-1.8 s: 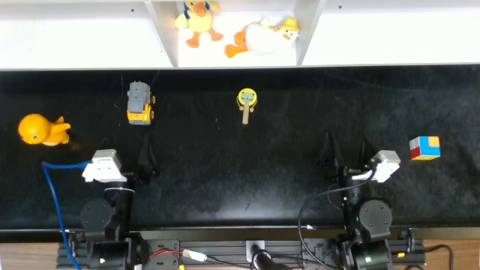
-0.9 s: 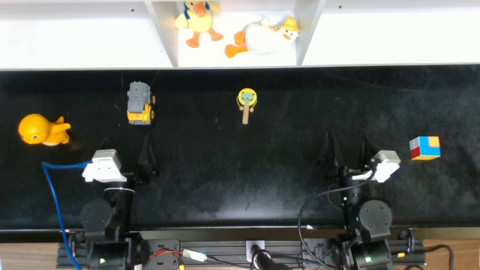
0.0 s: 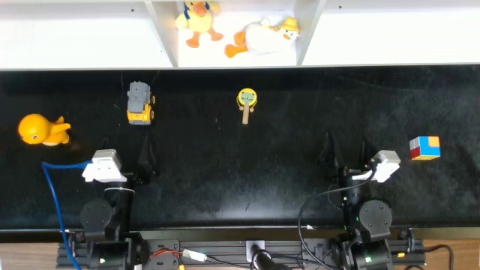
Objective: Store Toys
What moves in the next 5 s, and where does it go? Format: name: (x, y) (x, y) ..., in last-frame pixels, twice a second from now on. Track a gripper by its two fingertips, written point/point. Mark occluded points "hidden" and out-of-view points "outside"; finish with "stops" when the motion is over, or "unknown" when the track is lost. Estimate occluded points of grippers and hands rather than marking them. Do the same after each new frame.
left gripper: (106, 138)/(147, 135) (106, 138)/(147, 135) (105, 138)/(146, 135) (103, 140)/(145, 137) (36, 113)/(83, 112) (10, 123)/(38, 112) (0, 126)/(24, 113) (1, 123)/(30, 116) (3, 123)/(34, 118) (16, 125)/(38, 122) (19, 125)/(34, 122)

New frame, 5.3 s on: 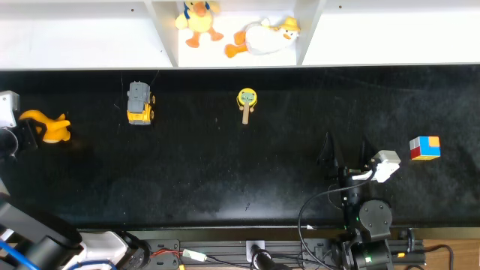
orange dinosaur toy: (43, 127) (42, 106) (46, 74) (50, 54) (47, 47) (44, 40) (43, 37) (43, 36) stops
left gripper: (17, 124)/(30, 121) (17, 106)/(37, 106) (29, 70)/(48, 78) (40, 45)/(53, 58) (36, 36)/(48, 49) (32, 28)/(45, 40) (31, 26)/(48, 36) (30, 27)/(54, 32) (30, 28)/(60, 29) (28, 26)/(54, 25) (26, 22)/(44, 20)

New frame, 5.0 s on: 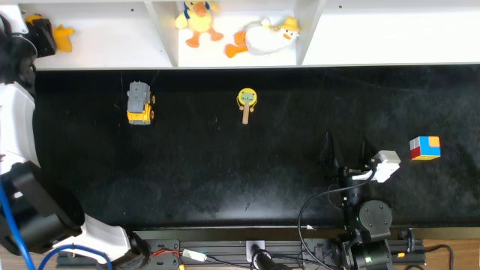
left gripper: (26, 22)/(44, 20) (26, 25)/(41, 22) (25, 25)/(39, 22) (17, 27)/(45, 19) (9, 31)/(41, 22) (12, 60)/(47, 53) (53, 86)/(90, 81) (103, 109)/(141, 107) (119, 112)/(153, 111) (123, 112)/(150, 112) (126, 110)/(147, 110)

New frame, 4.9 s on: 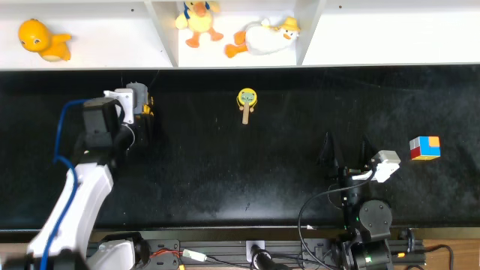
grey and yellow toy truck: (137, 104) (135, 83) (132, 62) (130, 41) stops
left gripper: (126, 114)/(148, 114) (124, 93)/(146, 93) (122, 72)/(144, 72) (120, 51)/(142, 51) (114, 52)/(145, 52) (108, 71)/(145, 71) (106, 137)/(150, 136) (97, 191)/(141, 191) (91, 173)/(134, 172) (85, 145)/(127, 140) (93, 143)/(135, 132)

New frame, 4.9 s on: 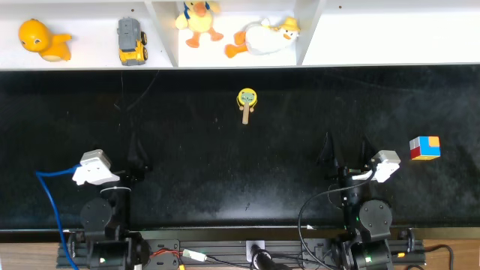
right gripper: (328, 132)/(364, 136) (328, 132)/(364, 136) (328, 132)/(364, 136) (328, 132)/(364, 136) (328, 132)/(364, 136) (315, 137)/(351, 135) (301, 118)/(339, 103) (251, 93)/(292, 87) (229, 89)/(268, 88) (225, 98)/(262, 99) (229, 105)/(260, 106)

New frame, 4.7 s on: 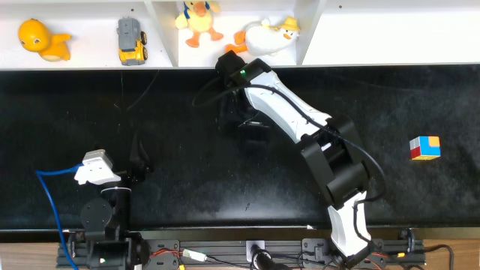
yellow rattle drum with wooden handle: hidden hidden hidden (247, 112) hidden hidden (363, 63) (353, 46) (353, 33) (351, 28) (343, 29)
right gripper: (226, 103)/(263, 105) (231, 105)/(258, 106) (237, 107)/(254, 108) (245, 107)/(255, 107) (286, 108)/(295, 108) (345, 101)/(354, 102) (358, 72)/(367, 72) (349, 58)/(358, 58) (348, 47)/(357, 48) (345, 42)/(353, 43) (335, 42)/(354, 43)

